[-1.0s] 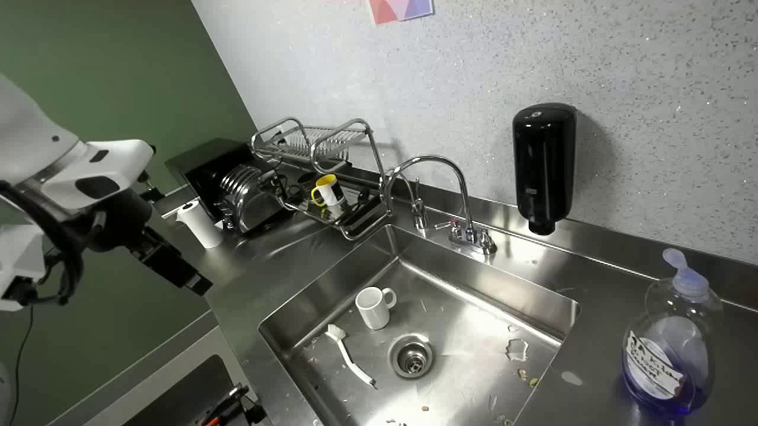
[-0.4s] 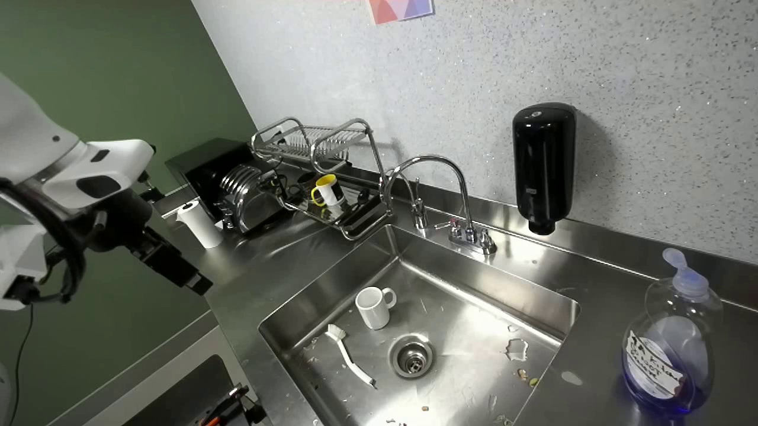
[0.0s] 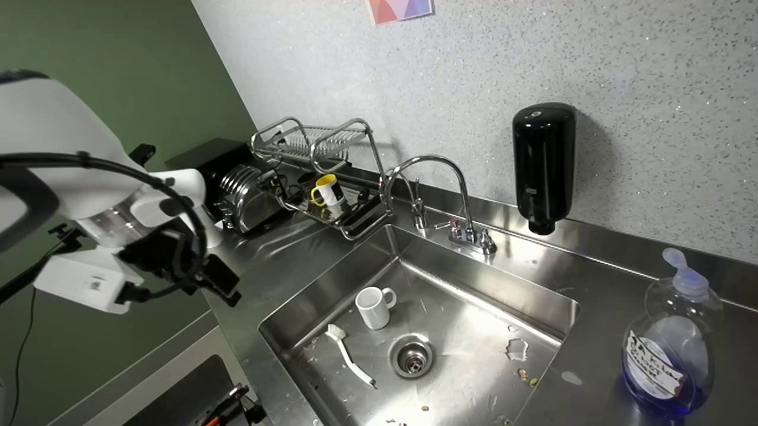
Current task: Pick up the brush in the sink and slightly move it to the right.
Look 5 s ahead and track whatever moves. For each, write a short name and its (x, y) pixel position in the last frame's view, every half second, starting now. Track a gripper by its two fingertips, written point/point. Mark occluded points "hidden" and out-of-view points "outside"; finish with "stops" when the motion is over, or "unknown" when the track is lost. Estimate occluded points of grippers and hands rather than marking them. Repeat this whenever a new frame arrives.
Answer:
gripper: (235, 300)/(196, 290) (289, 340)/(246, 338) (305, 330)/(263, 334) (339, 334)/(303, 345) (364, 361)/(330, 372) (366, 359)/(333, 369) (368, 357)/(339, 365) (368, 359)/(340, 368) (367, 361)/(352, 366) (361, 360)/(359, 361) (361, 368)/(358, 368)

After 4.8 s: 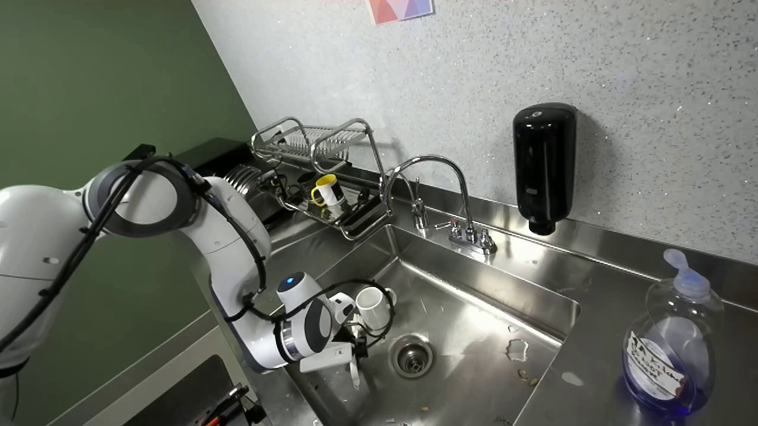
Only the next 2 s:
white dish brush: (354, 353) (361, 363) (370, 377) (380, 372) (384, 361)
gripper: (360, 362)/(357, 363) (360, 379)/(358, 378) (358, 395)/(357, 393) (356, 398)/(351, 387) (338, 400)/(328, 379)

